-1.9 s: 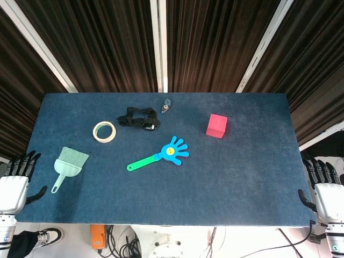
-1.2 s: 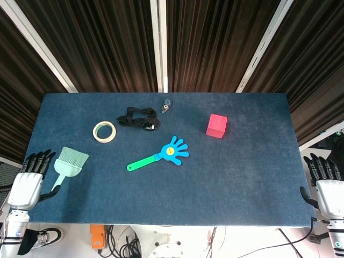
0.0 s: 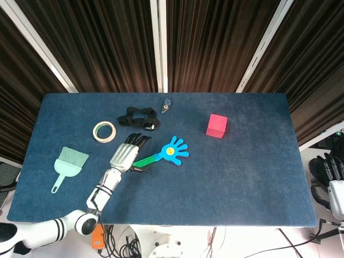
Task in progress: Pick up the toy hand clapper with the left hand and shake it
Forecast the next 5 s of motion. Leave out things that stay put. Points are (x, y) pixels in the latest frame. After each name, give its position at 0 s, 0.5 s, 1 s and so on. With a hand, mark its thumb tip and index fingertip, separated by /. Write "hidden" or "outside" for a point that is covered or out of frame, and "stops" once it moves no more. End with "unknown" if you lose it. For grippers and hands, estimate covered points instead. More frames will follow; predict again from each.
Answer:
blue toy hand clapper with green handle: (162, 154) (162, 154) (162, 154) (162, 154) (161, 152) (160, 151) (160, 151) (160, 150) (154, 148) (151, 146) (150, 145)
left robot hand: (150, 167)/(151, 137) (156, 167)/(155, 140) (156, 169)/(154, 142) (158, 166)/(155, 140) (145, 159)/(146, 132) (148, 159)/(149, 134) (151, 158)/(153, 136) (152, 156)/(154, 137) (146, 155)/(149, 140) (143, 153)/(146, 141) (141, 151)/(143, 142)
right robot hand: (313, 187)/(318, 156) (315, 188)/(322, 157) (314, 188)/(321, 157) (317, 189)/(325, 159) (317, 189)/(325, 159) (315, 188)/(322, 158) (315, 188)/(323, 157) (317, 187)/(326, 157) (316, 187)/(325, 157) stops

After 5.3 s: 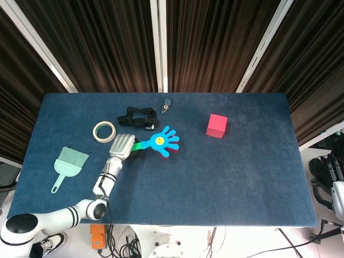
blue toy hand clapper with green handle: (150, 144) (143, 134) (131, 123) (129, 129) (141, 148) (119, 120) (130, 141) (138, 147) (129, 126) (133, 140) (149, 169)
left robot hand: (139, 150)/(139, 142) (134, 146)/(131, 136) (129, 138)/(122, 130) (127, 139)/(120, 133) (128, 150)/(129, 141) (126, 136)/(120, 130) (127, 150)/(127, 143) (130, 153)/(129, 146) (129, 141)/(121, 135) (130, 151)/(125, 143) (136, 168)/(139, 160)
right robot hand: (314, 187)/(321, 157) (312, 187)/(319, 157) (309, 188)/(314, 157) (307, 188)/(311, 157) (307, 188)/(312, 158) (306, 188)/(310, 158) (307, 188)/(312, 158) stops

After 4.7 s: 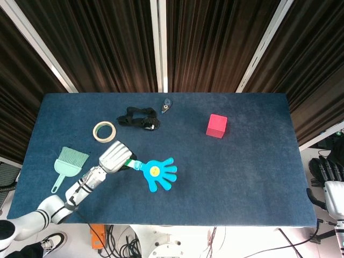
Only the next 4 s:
blue toy hand clapper with green handle: (146, 169) (152, 169) (147, 154) (152, 164) (144, 145) (149, 157) (151, 160) (155, 161) (159, 162)
left robot hand: (132, 166)/(135, 158) (139, 170)/(141, 161) (138, 162)/(136, 152) (139, 168)/(141, 158) (139, 154)/(134, 144) (139, 163)/(138, 152) (139, 164)/(139, 154) (142, 165)/(142, 146) (146, 165)/(144, 133)

